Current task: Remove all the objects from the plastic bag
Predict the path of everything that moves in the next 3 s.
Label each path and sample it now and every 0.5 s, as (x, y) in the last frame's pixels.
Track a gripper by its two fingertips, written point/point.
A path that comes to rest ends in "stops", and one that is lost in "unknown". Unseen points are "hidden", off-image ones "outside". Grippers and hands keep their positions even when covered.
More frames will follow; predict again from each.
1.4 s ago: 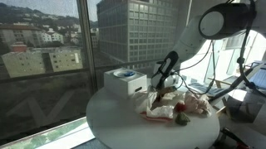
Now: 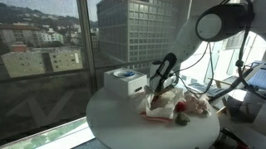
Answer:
small red toy fruit: (155, 99) (156, 96) (161, 89) (173, 80) (187, 78) (193, 86) (199, 95)
gripper: (157, 99)/(152, 101) (157, 98)/(152, 101) (164, 90)/(157, 92) (177, 80)/(169, 81) (196, 76)/(188, 75) (204, 87)/(197, 86) (203, 93)/(195, 92)

